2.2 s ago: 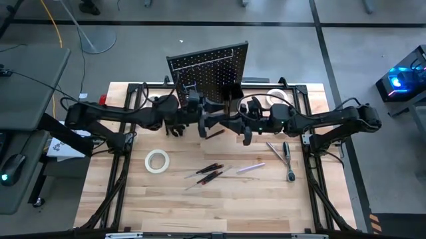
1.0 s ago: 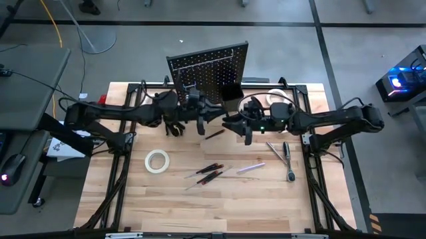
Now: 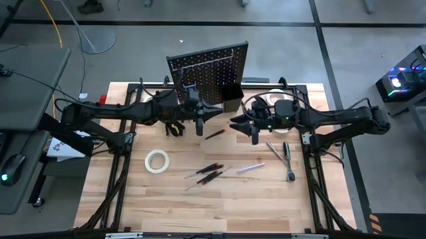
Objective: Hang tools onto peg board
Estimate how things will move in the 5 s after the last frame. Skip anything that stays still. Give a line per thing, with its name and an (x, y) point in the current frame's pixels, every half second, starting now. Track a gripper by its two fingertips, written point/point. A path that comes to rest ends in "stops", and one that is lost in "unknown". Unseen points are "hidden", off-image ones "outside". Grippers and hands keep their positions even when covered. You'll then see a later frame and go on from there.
black pen: (231, 119) (245, 111) (244, 108) (240, 105) (241, 106) (240, 108) (237, 117) (236, 123) (237, 119) (238, 122) (238, 131)
robot's left gripper: (222, 110)/(222, 110) (209, 127)/(209, 127) (200, 132)/(200, 132) (200, 132)/(200, 132) (199, 131)/(199, 131) stops
robot's right gripper: (230, 126)/(231, 121) (252, 127)/(253, 127) (247, 111)/(247, 111) (242, 110)/(242, 110) (246, 108)/(246, 108) (244, 113)/(244, 113) (242, 126)/(242, 126) (243, 132)/(243, 132) (246, 110)/(246, 110) (248, 111)/(248, 111) (241, 135)/(241, 135)

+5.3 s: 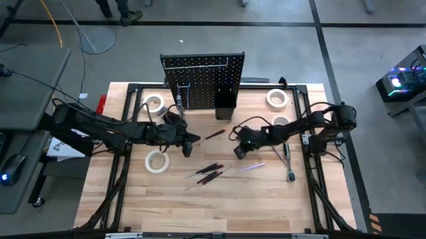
black pen: (238, 135) (247, 136) (252, 136) (247, 138) (244, 143) stops
robot's left gripper: (200, 138)/(200, 138) (218, 147)/(218, 147) (233, 146)/(233, 146) (231, 147)/(231, 147) (232, 150)/(233, 150) (242, 145)/(242, 145) (237, 142)/(238, 146) (237, 141)/(238, 147) (237, 141)/(238, 147) (232, 142)/(232, 148) (234, 139)/(234, 145)
robot's right gripper: (237, 148)/(237, 148) (266, 131)/(266, 131) (257, 130)/(257, 130) (243, 139)/(243, 139) (254, 140)/(254, 140) (262, 140)/(262, 140) (260, 142)/(260, 142) (259, 141)/(259, 141) (259, 142)/(259, 142) stops

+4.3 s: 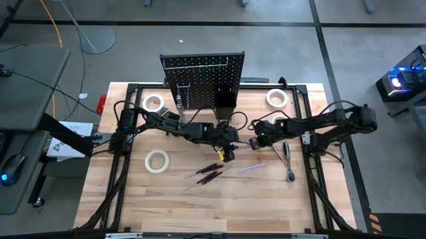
black pen: (242, 143) (242, 143) (242, 143) (242, 142) (242, 142) (242, 142) (241, 143) (240, 145) (239, 146) (229, 126) (224, 107)
robot's left gripper: (236, 141)/(238, 147) (230, 140)/(231, 146) (232, 140)/(232, 146) (232, 134)/(231, 139) (233, 137)/(232, 143) (233, 137)/(233, 141) (230, 143)/(230, 143) (230, 144)/(230, 144) (226, 147)/(226, 147) (217, 133)/(217, 133) (220, 112)/(220, 112)
robot's right gripper: (257, 144)/(257, 144) (257, 144)/(257, 144) (257, 144)/(257, 144) (257, 145)/(257, 145) (256, 145)/(256, 145) (256, 145)/(256, 145) (256, 145)/(256, 145) (254, 142)/(256, 142) (254, 134)/(258, 133) (254, 124)/(256, 124) (246, 104)/(245, 103)

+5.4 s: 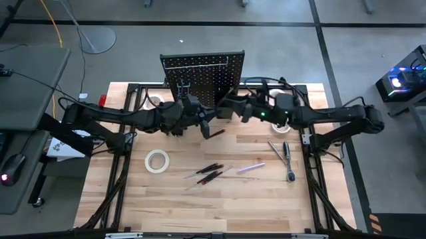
robot's left gripper: (221, 109)/(221, 109) (221, 109)/(221, 109) (221, 108)/(221, 109) (211, 120)/(213, 122) (203, 137)/(205, 139) (203, 139)/(205, 141) (205, 134)/(207, 137) (213, 139)/(216, 146) (225, 146)/(226, 155) (224, 153)/(225, 162) (222, 155)/(223, 163)
robot's right gripper: (225, 100)/(227, 97) (220, 96)/(222, 94) (221, 94)/(221, 94) (231, 95)/(232, 95) (229, 91)/(229, 91) (225, 92)/(229, 89) (222, 95)/(230, 89) (248, 107)/(256, 101) (251, 167)/(253, 159) (243, 176)/(242, 167) (241, 174)/(240, 170)

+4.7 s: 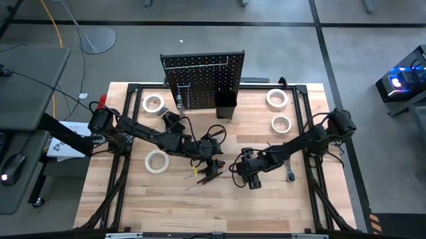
purple pen: hidden hidden hidden (238, 139) (232, 118) (222, 116) (223, 111) (223, 110) (223, 104) (222, 98) (224, 96)
robot's left gripper: (223, 154)/(225, 163) (221, 155)/(223, 163) (214, 137)/(216, 146) (213, 128)/(216, 137) (225, 112)/(226, 121) (226, 115)/(225, 122) (226, 116)/(226, 119) (226, 116)/(226, 116) (225, 108)/(225, 109) (226, 95)/(227, 96) (228, 99)/(228, 100)
robot's right gripper: (242, 177)/(240, 168) (241, 171)/(241, 170) (240, 167)/(240, 167) (235, 133)/(235, 133) (231, 104)/(231, 104) (222, 102)/(222, 102) (224, 100)/(224, 100) (223, 101)/(224, 99) (239, 98)/(241, 92) (232, 99)/(236, 95) (225, 98)/(231, 93)

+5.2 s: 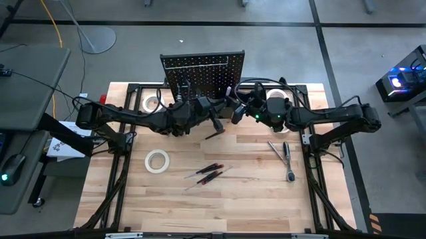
purple pen: (226, 97) (228, 96) (228, 94) (230, 136) (229, 163) stops
robot's left gripper: (228, 100)/(229, 100) (230, 101)/(230, 102) (230, 101)/(231, 103) (222, 106)/(226, 112) (221, 127)/(222, 132) (223, 153)/(223, 157) (221, 154)/(221, 159) (217, 151)/(216, 155) (217, 151)/(216, 155) (217, 148)/(217, 153) (218, 144)/(218, 149)
robot's right gripper: (226, 96)/(231, 91) (226, 95)/(228, 93) (226, 94)/(226, 94) (231, 93)/(231, 93) (233, 109)/(233, 109) (239, 158)/(239, 158) (239, 174)/(239, 174) (242, 169)/(242, 169) (242, 167)/(242, 167) stops

